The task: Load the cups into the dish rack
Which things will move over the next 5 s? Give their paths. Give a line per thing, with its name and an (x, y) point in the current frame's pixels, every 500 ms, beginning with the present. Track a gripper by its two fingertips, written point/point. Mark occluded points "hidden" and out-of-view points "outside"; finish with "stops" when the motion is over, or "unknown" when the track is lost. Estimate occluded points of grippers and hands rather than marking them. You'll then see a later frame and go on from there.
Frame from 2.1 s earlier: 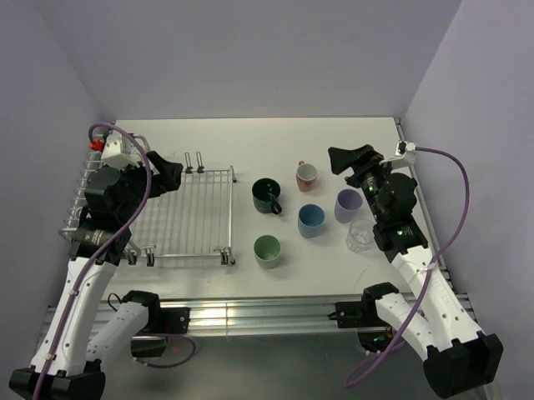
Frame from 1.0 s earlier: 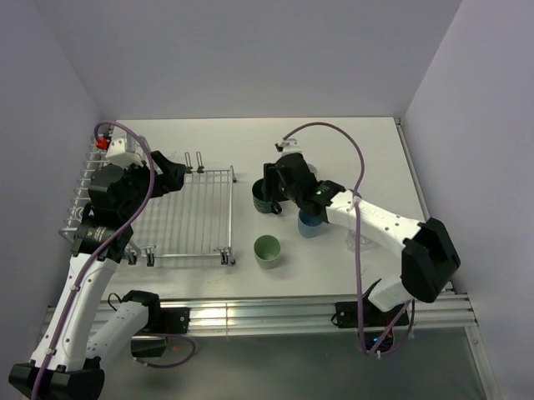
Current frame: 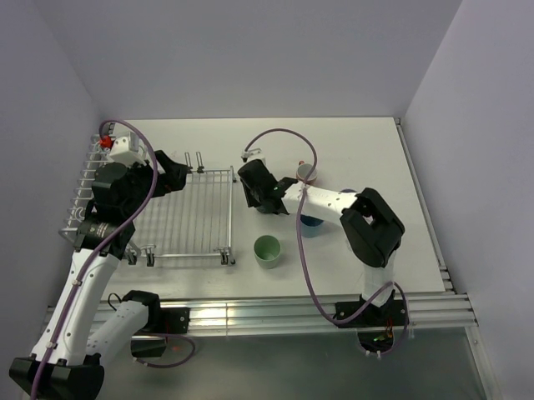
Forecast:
dark green mug: (266, 196) (267, 184) (268, 169) (262, 156) (260, 156) (259, 155) (254, 154) (235, 150) (216, 145) (194, 164) (175, 181)
robot's left gripper: (158, 172)/(186, 166) (159, 172)/(187, 166) (180, 155)/(203, 151) (218, 141)/(227, 141) (234, 145)/(242, 148) (245, 150)/(251, 157) (247, 153)/(252, 160) (245, 159)/(253, 163) (205, 138)/(228, 137) (177, 176)/(204, 176) (159, 177)/(186, 174)
robot's right gripper: (251, 198)/(258, 196) (256, 196)/(256, 196) (262, 155)/(262, 155) (262, 147)/(262, 147) (263, 144)/(263, 144) (266, 142)/(266, 142) (267, 142)/(267, 142) (275, 137)/(276, 141) (295, 145)/(305, 151) (288, 151)/(300, 156) (284, 158)/(296, 162)

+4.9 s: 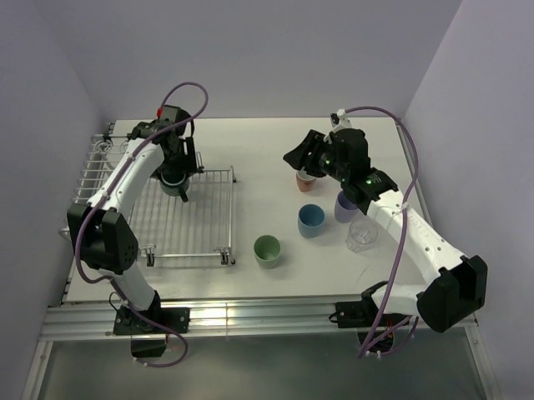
light green cup: (267, 251) (267, 251) (267, 251) (267, 251) (267, 251) (267, 251) (267, 251) hidden (268, 221) (266, 179) (255, 153)
robot's left gripper: (161, 177)/(188, 175) (160, 180)/(186, 176) (161, 182)/(187, 178) (160, 180)/(189, 176) (156, 173)/(186, 169) (167, 164)/(199, 161) (168, 159)/(200, 156) (169, 163)/(201, 159) (176, 164)/(207, 161) (213, 159)/(234, 157) (225, 145)/(239, 145)
robot's right gripper: (284, 157)/(297, 161) (280, 160)/(293, 164) (278, 163)/(290, 166) (274, 163)/(287, 167) (272, 163)/(285, 166) (252, 209)/(265, 206) (254, 245)/(267, 239) (253, 256)/(264, 250) (260, 249)/(260, 249) (270, 165)/(270, 165) (255, 142)/(255, 142)

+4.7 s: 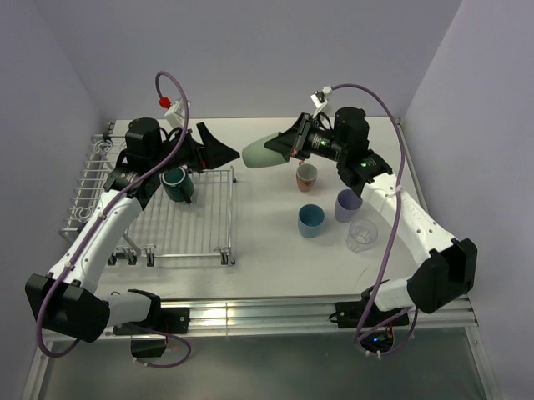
light green cup: (264, 152) (248, 154) (248, 149) (249, 148) (249, 148) (240, 142) (211, 135) (202, 159) (203, 167) (205, 175) (205, 179)
robot's left gripper: (221, 154)/(238, 153) (226, 145)/(240, 146) (230, 151)/(241, 153) (232, 152)/(241, 155) (239, 155)/(246, 157) (234, 154)/(243, 154) (189, 135)/(210, 132) (188, 166)/(209, 164) (189, 173)/(210, 172) (191, 179)/(212, 179) (192, 180)/(212, 180)
robot's right gripper: (265, 145)/(265, 145) (254, 144)/(254, 144) (256, 138)/(256, 138) (258, 138)/(258, 138) (257, 139)/(257, 139) (259, 140)/(256, 146) (271, 144)/(277, 149) (283, 166)/(295, 169) (282, 172)/(294, 174) stops

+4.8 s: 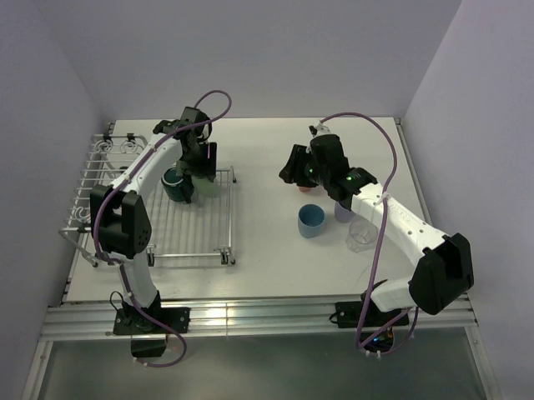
blue cup: (311, 221) (311, 221) (311, 221) (311, 221) (311, 221) (310, 220) (273, 176) (250, 158) (247, 153) (247, 152) (226, 162)
robot's left gripper: (192, 180)/(212, 180) (190, 178)/(213, 179) (191, 176)/(215, 176) (178, 154)/(205, 153) (171, 145)/(200, 143) (176, 152)/(204, 150) (213, 151)/(229, 149) (234, 151)/(241, 154) (239, 153)/(245, 158) (239, 154)/(243, 158) (235, 154)/(243, 157)
robot's right gripper: (280, 174)/(292, 176) (278, 177)/(290, 178) (278, 180)/(290, 181) (289, 197)/(302, 197) (296, 211)/(309, 211) (299, 217)/(299, 217) (265, 166)/(265, 166) (251, 145)/(251, 145) (253, 143)/(253, 143) (254, 140)/(254, 140) (258, 139)/(259, 143)

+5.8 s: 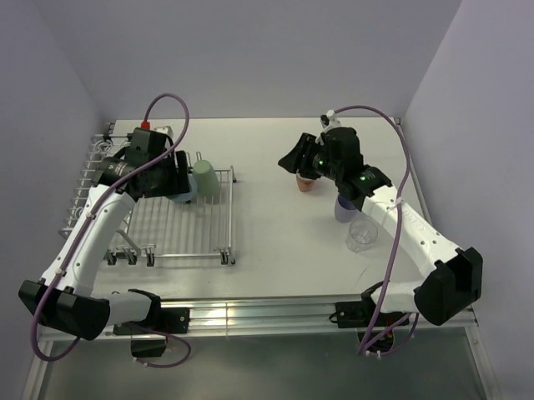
blue cup: (180, 186) (174, 200) (174, 207) stops
robot's left gripper: (165, 192)/(189, 188) (157, 210)/(181, 207) (160, 210)/(182, 207) (159, 207)/(181, 204) (159, 207)/(183, 203) (155, 206)/(184, 202) (153, 200)/(182, 195) (156, 185)/(186, 182) (170, 167)/(201, 164) (175, 165)/(206, 163) (176, 168)/(207, 166)
robot's right gripper: (279, 162)/(290, 165) (273, 176)/(284, 178) (273, 177)/(285, 178) (274, 178)/(285, 179) (274, 179)/(285, 180) (273, 180)/(284, 181) (273, 182)/(285, 183) (287, 182)/(300, 183) (329, 192)/(343, 195) (335, 197)/(346, 199) (336, 206)/(336, 206)

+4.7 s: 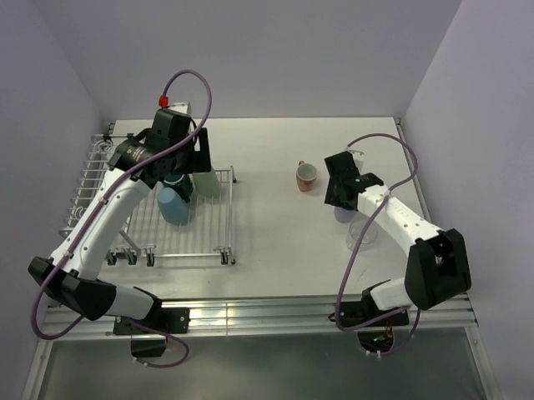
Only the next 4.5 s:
lavender cup: (348, 206) (348, 207) (295, 180) (248, 157) (234, 152) (234, 154) (235, 156) (224, 157) (207, 164) (202, 188)
robot's left gripper: (176, 165)/(207, 163) (178, 169)/(208, 167) (200, 167)/(225, 166) (225, 160)/(238, 166) (230, 159)/(239, 166) (231, 160)/(238, 166) (231, 163)/(238, 168) (227, 167)/(236, 170) (192, 173)/(212, 170) (187, 198)/(209, 196)
robot's right gripper: (333, 201)/(343, 203) (336, 206)/(336, 206) (293, 180)/(293, 180) (242, 147)/(242, 147) (239, 147)/(239, 147) (239, 148)/(239, 148) (239, 151)/(239, 151) (246, 154)/(249, 157) (278, 161)/(287, 164) (289, 170)/(300, 173)

